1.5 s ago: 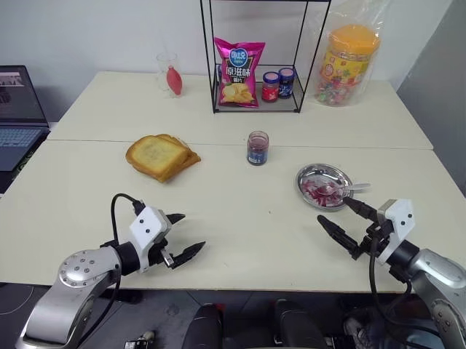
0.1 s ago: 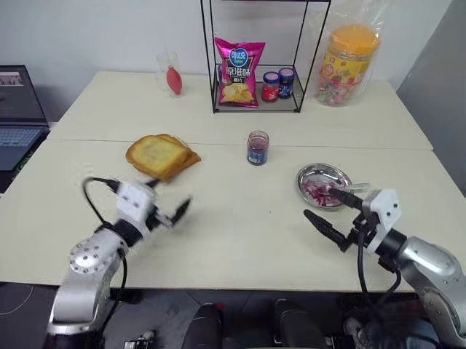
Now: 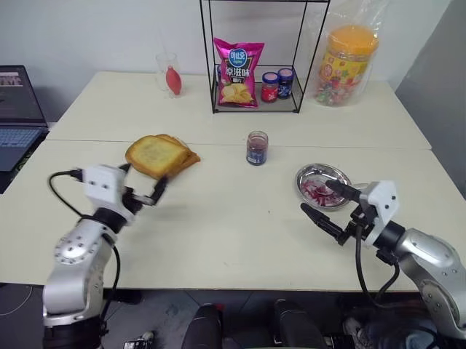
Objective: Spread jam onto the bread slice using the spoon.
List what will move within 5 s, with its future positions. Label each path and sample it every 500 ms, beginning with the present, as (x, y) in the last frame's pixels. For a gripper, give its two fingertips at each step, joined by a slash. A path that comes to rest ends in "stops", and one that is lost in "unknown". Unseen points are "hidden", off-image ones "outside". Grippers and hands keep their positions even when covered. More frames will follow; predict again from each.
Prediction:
toasted bread slice: (157, 156) (157, 156) (157, 156) (173, 152) (194, 148) (225, 179) (234, 218) stops
left gripper: (130, 164)/(167, 176) (140, 158)/(159, 169) (149, 152)/(152, 162) (160, 144)/(160, 150) (180, 133)/(178, 139) (213, 160)/(210, 165) (225, 201)/(222, 205) (213, 195)/(224, 200) (216, 175)/(227, 207) (237, 181)/(244, 221) (245, 186)/(250, 227)
right gripper: (301, 204)/(325, 182) (290, 203)/(313, 177) (280, 202)/(300, 173) (279, 203)/(299, 172) (283, 206)/(302, 174) (290, 221)/(307, 188) (296, 241)/(312, 206) (295, 238)/(312, 204) (357, 173)/(394, 163) (365, 171)/(390, 173) (360, 172)/(369, 179)

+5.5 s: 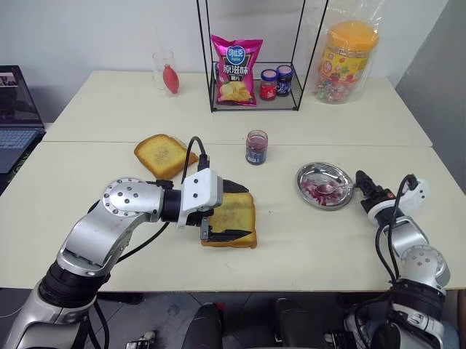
metal spoon: (341, 188) (342, 175) (324, 129) (273, 107) (260, 126) (257, 135) (255, 136) (256, 131) (256, 129) (259, 124) (259, 125)
left gripper: (249, 190)/(253, 232) (240, 184)/(247, 223) (211, 160)/(228, 191) (198, 153)/(219, 179) (197, 150)/(218, 174) (196, 150)/(218, 174) (199, 151)/(220, 176) (197, 147)/(218, 170) stops
right gripper: (358, 172)/(358, 183) (364, 158)/(362, 167) (348, 99)/(348, 112) (282, 73)/(284, 86) (258, 101)/(261, 110) (254, 116)/(258, 122) (256, 116)/(259, 123) (261, 108)/(264, 115) (262, 105)/(264, 113) (266, 100)/(268, 109) (267, 102)/(269, 111)

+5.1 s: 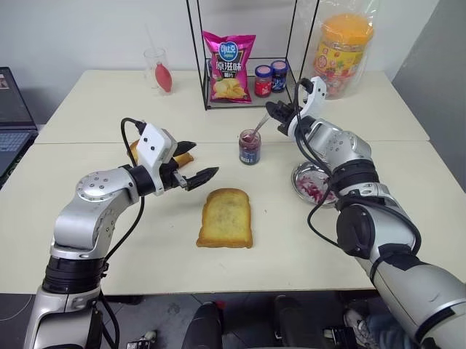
metal spoon: (258, 126) (260, 122) (261, 122) (260, 118) (258, 113) (242, 140) (222, 196) (221, 197) (224, 190) (225, 189) (224, 193)
left gripper: (197, 144)/(219, 167) (197, 142)/(220, 166) (199, 142)/(221, 166) (196, 148)/(218, 173) (193, 155)/(214, 182) (182, 180)/(202, 207) (176, 212)/(194, 242) (183, 212)/(200, 244) (185, 210)/(202, 242) (181, 210)/(199, 241) (174, 212)/(193, 242)
right gripper: (267, 103)/(269, 112) (269, 97)/(272, 107) (274, 97)/(276, 107) (274, 91)/(276, 102) (273, 84)/(276, 96) (254, 109)/(257, 120) (223, 166)/(227, 174) (214, 171)/(219, 178) (213, 168)/(219, 174) (218, 164)/(224, 171) (226, 161)/(231, 169)

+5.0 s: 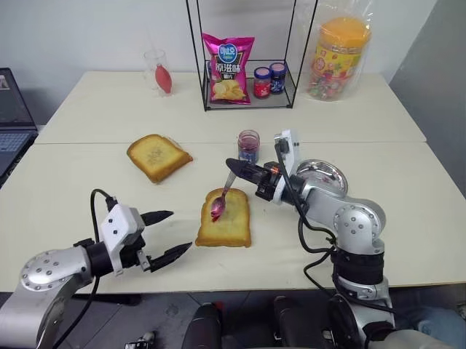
metal spoon: (224, 193) (227, 198) (243, 185) (241, 192) (234, 202) (238, 195) (239, 189) (249, 183) (272, 169) (328, 165) (341, 176)
left gripper: (174, 212)/(193, 242) (177, 217)/(194, 247) (186, 210)/(202, 241) (186, 211)/(202, 242) (185, 212)/(201, 243) (184, 212)/(200, 244) (185, 213)/(201, 244) (192, 200)/(209, 233) (214, 183)/(228, 220) (262, 180)/(271, 221) (281, 178)/(289, 217)
right gripper: (226, 161)/(231, 169) (231, 168)/(236, 177) (251, 159)/(255, 167) (248, 164)/(252, 173) (241, 173)/(245, 182) (247, 167)/(250, 177) (250, 162)/(254, 172) (261, 157)/(265, 167) (286, 142)/(291, 153) (347, 144)/(350, 155) (361, 157)/(364, 169)

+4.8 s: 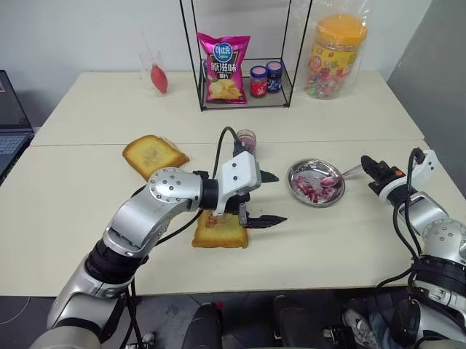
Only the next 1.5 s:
metal spoon: (343, 175) (337, 178) (332, 179) (332, 180)
left gripper: (280, 180)/(288, 219) (283, 177)/(291, 215) (281, 169)/(291, 208) (199, 174)/(215, 206)
right gripper: (363, 157)/(364, 167) (358, 156)/(365, 171) (357, 150)/(379, 160) (333, 178)/(359, 162)

